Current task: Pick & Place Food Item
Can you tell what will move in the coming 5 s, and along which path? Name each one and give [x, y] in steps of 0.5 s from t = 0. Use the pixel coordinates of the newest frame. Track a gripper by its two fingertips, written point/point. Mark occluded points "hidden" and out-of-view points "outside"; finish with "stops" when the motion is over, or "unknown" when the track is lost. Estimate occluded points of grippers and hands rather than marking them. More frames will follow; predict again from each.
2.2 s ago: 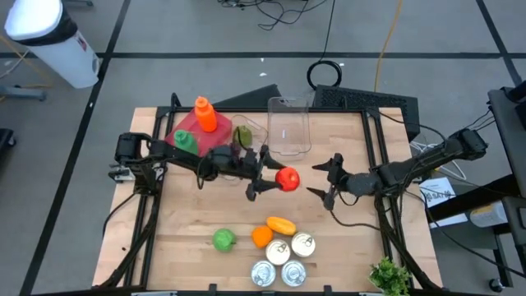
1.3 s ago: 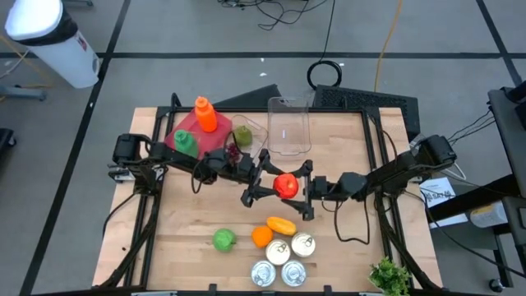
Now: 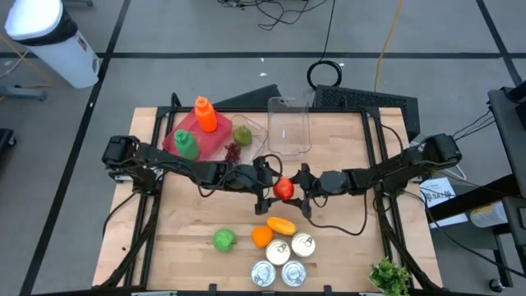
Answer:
red apple: [284, 189] [283, 191] [282, 185] [269, 160] [252, 135] [255, 138] stops
robot's left gripper: [282, 175]/[284, 197] [284, 182]/[285, 204] [287, 181]/[287, 198] [268, 149]/[274, 167] [251, 127]/[260, 138] [253, 132]/[263, 142] [251, 135]/[262, 145] [252, 135]/[262, 145] [252, 130]/[264, 143] [253, 130]/[265, 143] [259, 147]/[264, 168]
robot's right gripper: [281, 198]/[281, 183] [280, 199]/[280, 184] [280, 199]/[280, 183] [292, 197]/[292, 180] [299, 193]/[298, 177] [299, 193]/[298, 177] [299, 193]/[298, 177] [299, 193]/[298, 177] [299, 193]/[298, 177] [299, 193]/[298, 177] [299, 197]/[298, 182]

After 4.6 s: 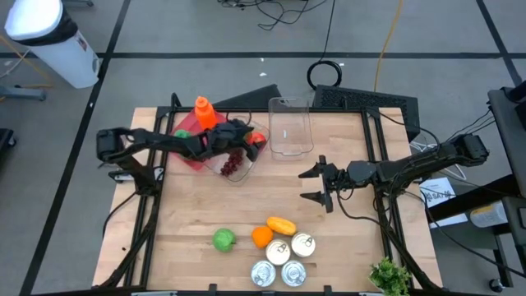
yellow mango: [281, 225] [281, 225] [281, 222] [281, 216] [282, 202] [280, 196] [279, 194] [267, 177] [249, 153] [228, 149] [228, 151]
robot's left gripper: [255, 129]/[266, 142] [260, 153]/[264, 174] [257, 150]/[264, 170] [256, 150]/[264, 170] [263, 166]/[266, 186] [276, 182]/[275, 205] [276, 186]/[275, 202] [276, 178]/[276, 190] [242, 151]/[248, 159] [225, 149]/[232, 155] [222, 151]/[229, 156]
robot's right gripper: [299, 193]/[298, 177] [296, 203]/[295, 188] [284, 234]/[283, 217] [285, 221]/[285, 209] [285, 203]/[286, 194] [283, 199]/[285, 189] [281, 197]/[283, 188] [284, 201]/[288, 186] [300, 203]/[304, 187] stops

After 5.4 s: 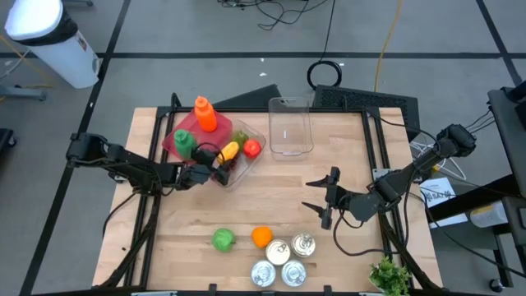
orange fruit: [261, 236] [261, 236] [261, 236] [261, 236] [261, 236] [262, 234] [262, 230] [262, 226] [258, 219] [253, 210] [256, 209]
robot's left gripper: [223, 152]/[232, 161] [227, 153]/[235, 160] [226, 149]/[238, 161] [214, 154]/[216, 170] [212, 164]/[214, 179] [214, 161]/[217, 176] [216, 159]/[220, 174] stops
robot's right gripper: [302, 200]/[305, 184] [302, 200]/[305, 184] [302, 200]/[305, 184] [299, 210]/[301, 194] [268, 241]/[266, 225] [260, 233]/[259, 218] [264, 206]/[267, 192] [264, 233]/[266, 219] [266, 251]/[263, 234] [260, 223]/[261, 208] [256, 225]/[258, 210]

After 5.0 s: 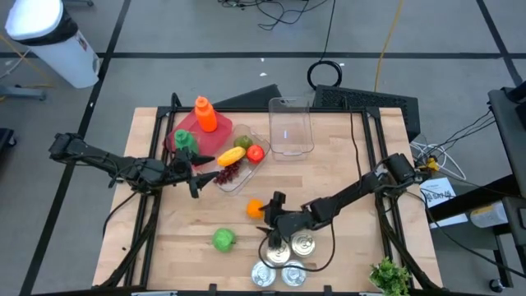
orange fruit: [256, 209] [255, 209] [255, 208] [255, 210] [273, 197] [277, 197] [264, 186] [251, 174] [238, 162] [241, 164] [244, 165]
robot's left gripper: [216, 158]/[220, 173] [216, 159]/[220, 172] [218, 159]/[223, 174] [223, 162]/[227, 176] [240, 178]/[239, 195] [268, 190]/[267, 210] [281, 190]/[281, 212] [273, 184]/[274, 201] [237, 155]/[245, 167] [241, 160]/[250, 171] [241, 158]/[253, 172]
robot's right gripper: [256, 225]/[258, 210] [255, 221]/[258, 204] [252, 215]/[257, 196] [255, 217]/[256, 204] [273, 204]/[275, 190] [278, 205]/[280, 190] [279, 209]/[280, 194] [280, 210]/[281, 191] [287, 206]/[288, 186] stops

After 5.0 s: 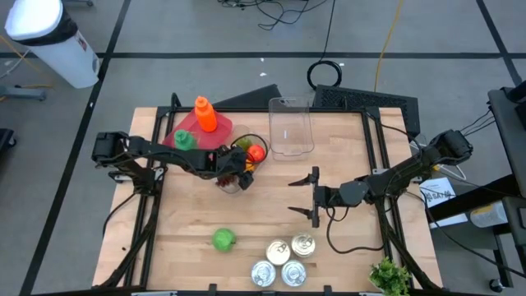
green apple: [224, 239] [224, 239] [224, 239] [224, 239] [225, 240] [231, 242] [237, 244] [237, 244] [236, 244] [236, 244] [243, 235]
robot's left gripper: [241, 158]/[253, 172] [244, 153]/[253, 167] [244, 154]/[253, 167] [236, 219]/[231, 236] [220, 233]/[219, 251] [227, 234]/[226, 251] [242, 234]/[240, 252] [245, 228]/[246, 248] [242, 237]/[240, 259] [221, 243]/[220, 263] [241, 250]/[239, 269]

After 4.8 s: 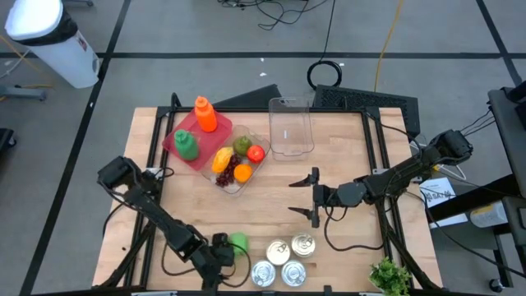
green apple: [238, 243] [250, 227] [258, 229] [259, 230] [259, 230] [259, 230] [253, 206] [229, 175] stops
robot's left gripper: [232, 260]/[229, 279] [246, 244]/[242, 262] [257, 226]/[253, 245] [262, 221]/[254, 244] [264, 222]/[255, 243] [263, 222]/[258, 240] [258, 195]/[258, 216] [230, 165]/[237, 183] stops

